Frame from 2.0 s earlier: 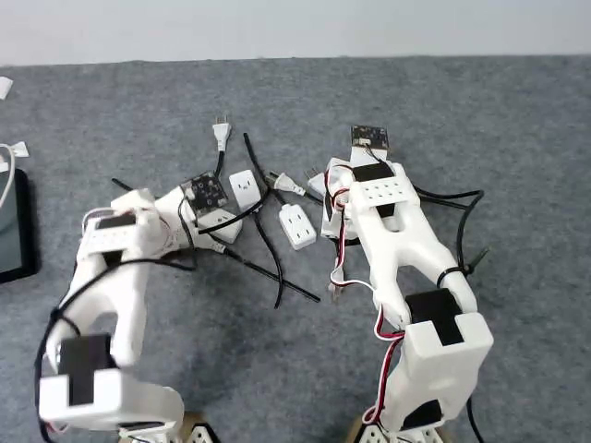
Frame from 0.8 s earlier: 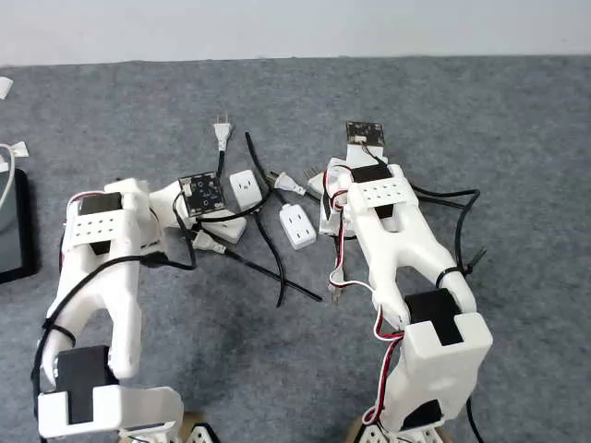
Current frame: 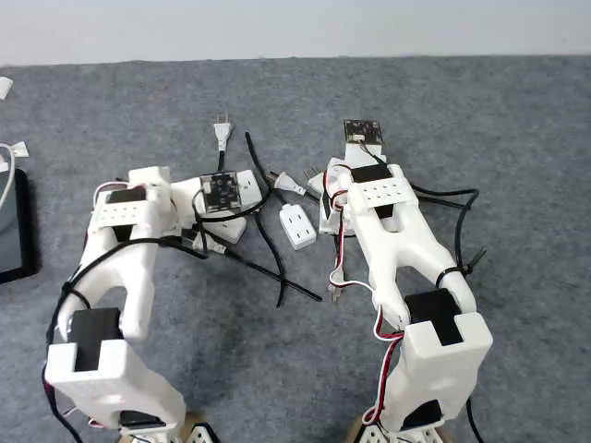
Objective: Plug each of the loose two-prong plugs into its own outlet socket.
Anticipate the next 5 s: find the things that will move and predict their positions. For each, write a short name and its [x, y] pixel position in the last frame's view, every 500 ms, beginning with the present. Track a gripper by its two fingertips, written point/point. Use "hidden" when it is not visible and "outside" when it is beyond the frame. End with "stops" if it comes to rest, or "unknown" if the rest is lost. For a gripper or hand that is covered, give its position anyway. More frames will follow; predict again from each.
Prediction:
white outlet socket with black cord: [212, 221] [214, 217] [223, 212] [223, 212] [223, 211] [222, 209] [220, 207] [219, 204] [218, 194] [204, 176] [206, 179]
white outlet socket with black cord: [168, 222] [170, 217] [169, 212] [169, 212] [170, 210] [171, 203] [167, 196] [159, 191] [166, 199] [192, 241] [193, 247]
white two-prong plug with black cord: [237, 258] [237, 258] [237, 258] [237, 258] [237, 258] [237, 258] [237, 258] [237, 258] [238, 258] [241, 263] [248, 270]
left gripper: [173, 214]/[181, 246] [175, 209]/[183, 238] [181, 205]/[187, 232] [180, 204]/[190, 228] [181, 202]/[192, 225] [182, 195]/[190, 212] [177, 188]/[181, 200] [166, 184]/[171, 195] [173, 187]/[182, 193] [187, 217]/[200, 218] [190, 229]/[205, 231]

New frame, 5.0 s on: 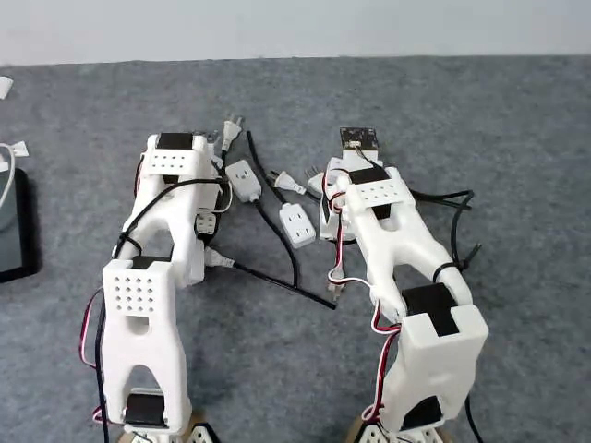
white outlet socket with black cord: [193, 247] [202, 243] [201, 243] [195, 245] [195, 245] [191, 246] [185, 252] [184, 268] [183, 292] [186, 293] [189, 293]
left gripper: [190, 229]/[205, 231] [201, 227]/[219, 230] [199, 222]/[237, 231] [179, 233]/[216, 245] [169, 249]/[204, 259] [175, 257]/[207, 266] [174, 256]/[200, 265] [173, 272]/[201, 281] [173, 293]/[203, 299] [175, 302]/[204, 307] [179, 309]/[207, 314]
right gripper: [339, 240]/[360, 240] [339, 240]/[360, 240] [339, 240]/[360, 240] [337, 237]/[359, 237] [332, 234]/[354, 232] [328, 235]/[351, 234] [328, 236]/[351, 234] [319, 241]/[342, 239] [283, 257]/[307, 251] [273, 271]/[294, 262] [267, 279]/[287, 268]

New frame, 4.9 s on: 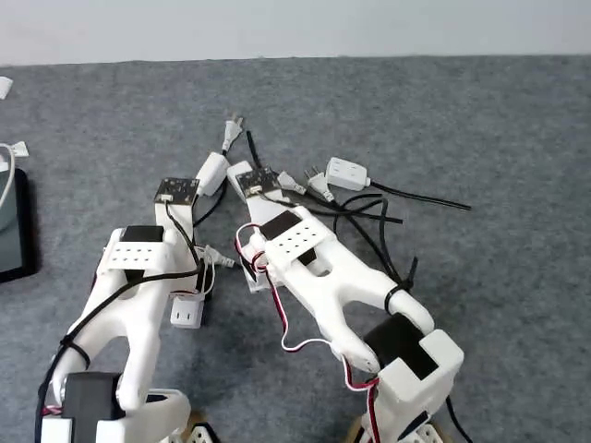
white outlet socket with black cord: [187, 293] [194, 292] [238, 286] [257, 279] stops
white two-prong plug with black cord: [247, 269] [263, 245] [270, 236] stops
white two-prong plug with black cord: [339, 261] [339, 261] [339, 261] [339, 261] [339, 261] [339, 261] [339, 261] [341, 261] [342, 261] [356, 262] [369, 264]
left gripper: [177, 309]/[206, 314] [184, 308]/[214, 313] [228, 299]/[257, 303] [249, 285]/[278, 288] [253, 285]/[293, 291] [217, 286]/[254, 290] [179, 284]/[210, 286] [172, 274]/[200, 273] [164, 263]/[191, 261] [162, 259]/[187, 257] [162, 259]/[187, 257]
right gripper: [264, 282]/[284, 271] [279, 265]/[295, 255] [308, 243]/[325, 238] [333, 245]/[351, 242] [338, 246]/[356, 244] [333, 255]/[351, 251] [330, 266]/[348, 260] [333, 278]/[354, 268] [337, 289]/[360, 276] [355, 294]/[378, 281] [371, 290]/[394, 278]

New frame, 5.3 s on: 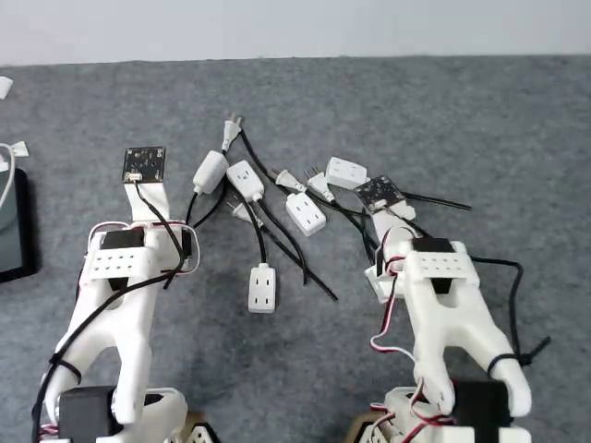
white two-prong plug with black cord: [377, 266] [370, 266] [366, 265] [366, 265] [364, 265] [360, 269] [347, 276] [340, 279] [340, 281] [340, 285] [342, 287]
right gripper: [380, 290]/[403, 279] [374, 287]/[396, 275] [370, 287]/[392, 274] [372, 288]/[394, 274] [369, 289]/[391, 274] [363, 294]/[384, 279] [341, 305]/[364, 289] [332, 312]/[355, 296] [335, 313]/[358, 299] [337, 316]/[361, 302] [356, 313]/[380, 301]

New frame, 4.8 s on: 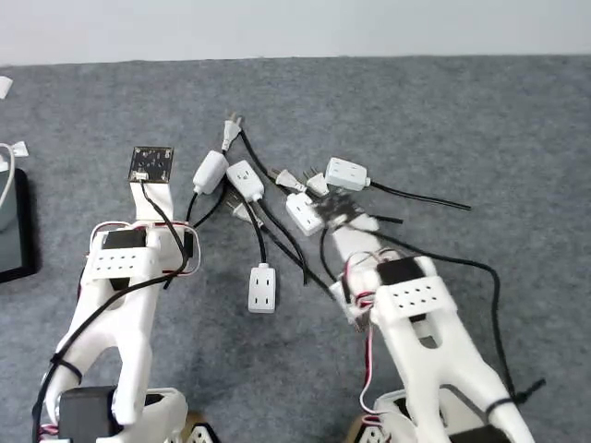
white two-prong plug with black cord: [342, 287] [342, 287] [338, 288] [331, 290] [327, 291] [327, 291] [327, 291] [327, 291] [328, 293] [327, 282] [325, 255]
right gripper: [350, 316]/[374, 302] [354, 314]/[378, 302] [347, 316]/[371, 304] [337, 319]/[361, 306] [331, 318]/[355, 306] [329, 313]/[352, 303] [328, 311]/[349, 303] [329, 314]/[347, 307] [330, 319]/[346, 313] [330, 311]/[346, 304] [332, 289]/[349, 281]

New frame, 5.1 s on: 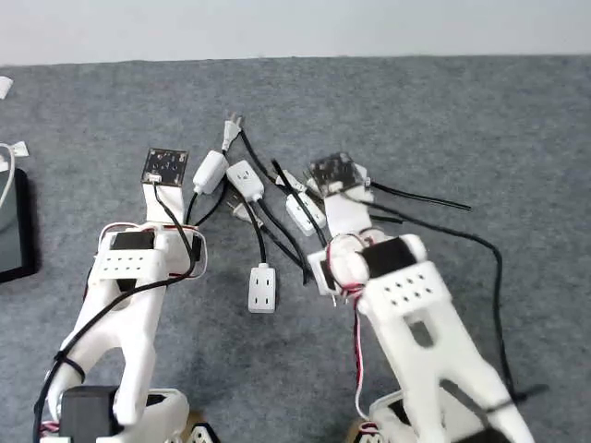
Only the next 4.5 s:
white two-prong plug with black cord: [325, 249] [298, 253] [281, 263] [281, 263] [283, 260] [289, 258] [290, 255] [283, 254] [276, 255] [270, 258]
left gripper: [169, 260]/[195, 261] [183, 269]/[206, 276] [190, 278]/[209, 290] [190, 285]/[208, 300] [191, 287]/[209, 303] [194, 292]/[211, 307] [187, 297]/[205, 310] [164, 294]/[187, 300] [153, 290]/[178, 293] [153, 290]/[178, 293]
right gripper: [332, 284]/[349, 277] [309, 285]/[324, 276] [291, 291]/[305, 280] [291, 292]/[305, 281] [293, 290]/[307, 279] [298, 289]/[311, 278] [296, 284]/[311, 274] [284, 284]/[299, 276] [275, 287]/[290, 279] [270, 291]/[285, 282]

